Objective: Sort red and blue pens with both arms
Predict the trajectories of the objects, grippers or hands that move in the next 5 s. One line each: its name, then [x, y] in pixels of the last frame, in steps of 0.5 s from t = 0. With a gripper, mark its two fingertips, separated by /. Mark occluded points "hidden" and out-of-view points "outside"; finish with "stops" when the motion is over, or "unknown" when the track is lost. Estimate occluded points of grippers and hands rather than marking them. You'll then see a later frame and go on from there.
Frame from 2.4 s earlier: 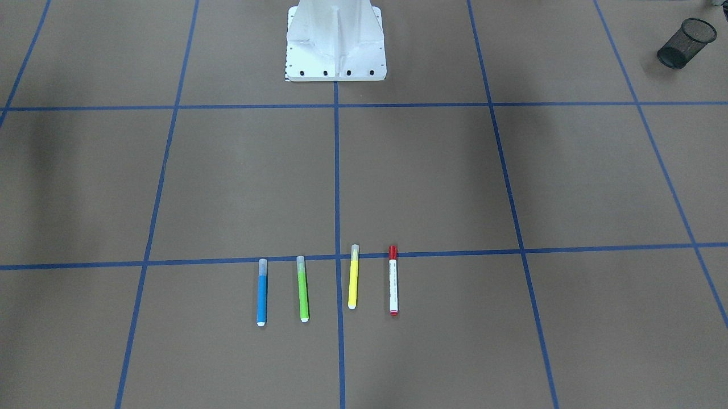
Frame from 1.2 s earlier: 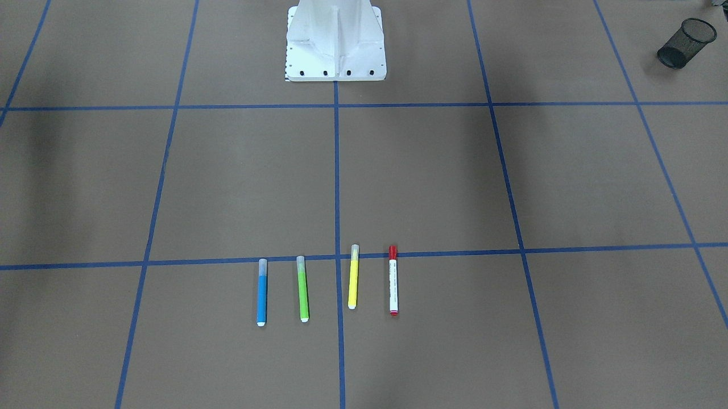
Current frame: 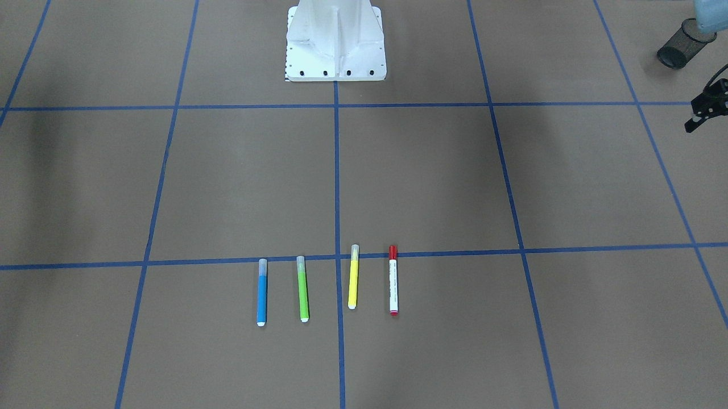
robot's left gripper: outside/[689, 130] [662, 163]/[618, 153] [559, 187]/[514, 181] [482, 225]/[437, 221] [432, 258]/[389, 255] [420, 272]/[383, 271] [416, 279]/[384, 277] [410, 277]/[382, 275] [404, 276]/[385, 274] [401, 275]/[385, 273] [397, 280]/[390, 279]
robot's right gripper: outside outside outside outside stops

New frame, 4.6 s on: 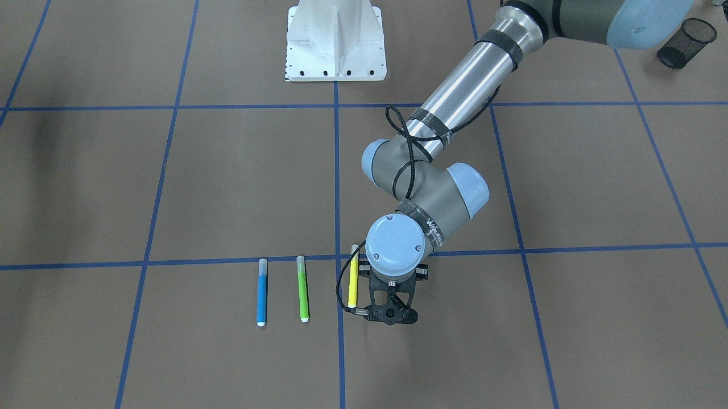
red and white pen: hidden hidden hidden [575, 188] [655, 147] [702, 123] hidden hidden [726, 18] [724, 15] [718, 19]
robot's left gripper: [400, 275]/[386, 273] [397, 281]/[390, 281] [455, 249]/[448, 249] [572, 186]/[564, 186] [673, 134]/[666, 134] outside outside outside outside outside outside/[726, 15]
robot's right gripper: [1, 159]/outside [2, 160]/outside [6, 167]/outside [20, 177]/outside [24, 183]/outside stops

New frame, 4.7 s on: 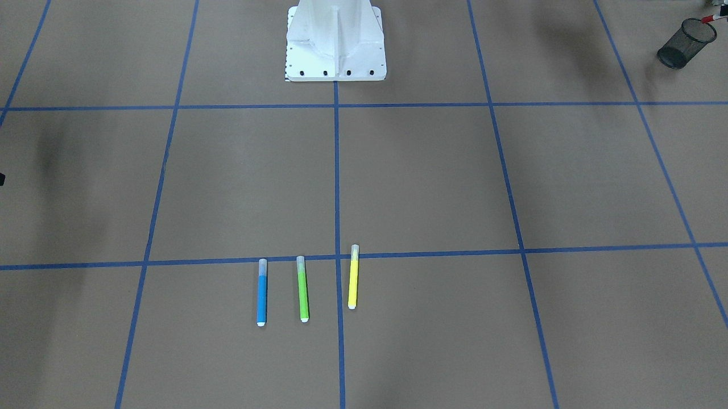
red and white pen: [723, 14] [713, 23] [702, 33] [695, 40] stops
robot's left gripper: outside outside/[724, 16] outside/[725, 18] outside/[718, 21] outside outside outside outside/[713, 183] [710, 199]/[672, 193] [703, 197]/[665, 190] [704, 196]/[666, 189]
robot's right gripper: [25, 186]/outside [25, 185]/outside [26, 185]/outside [27, 186]/outside [28, 186]/outside [43, 189]/[1, 195] [97, 202]/[55, 207] [189, 226]/[148, 229] [249, 266]/[206, 267] [272, 296]/[230, 297] [270, 291]/[234, 291]

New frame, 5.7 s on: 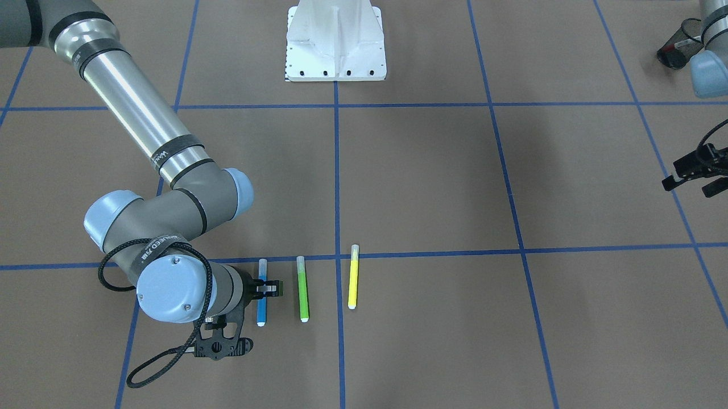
blue pen: [262, 292] [262, 292] [262, 292] [262, 292] [262, 292] [258, 292] [229, 291] [192, 287] [129, 270] hidden hidden
robot's right gripper: [280, 287]/[248, 288] [278, 284]/[252, 286] [276, 281]/[263, 282] [278, 281]/[264, 282] [279, 279]/[266, 280] [276, 280]/[268, 280] [262, 285]/[254, 286] [214, 276]/[206, 277] [156, 260]/[148, 263] [92, 253]/[84, 256] [21, 222]/[14, 226]

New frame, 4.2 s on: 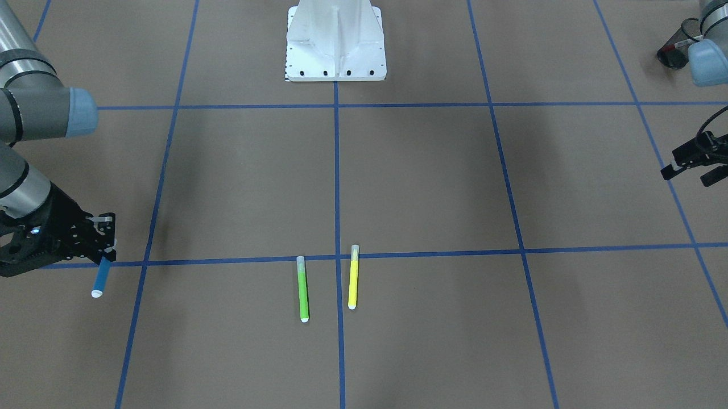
robot's right gripper: [131, 257]/[123, 260] [67, 248]/[59, 251] outside outside outside outside outside outside outside outside outside

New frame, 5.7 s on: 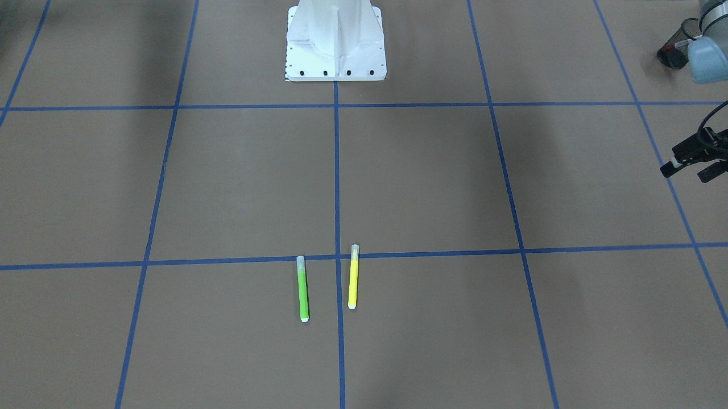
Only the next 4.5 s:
robot's left gripper: [700, 179]/[664, 174] [699, 179]/[664, 174] [700, 179]/[664, 174] [703, 178]/[667, 173] [720, 184]/[679, 178] outside/[696, 176] outside/[698, 168] outside/[699, 159] stops

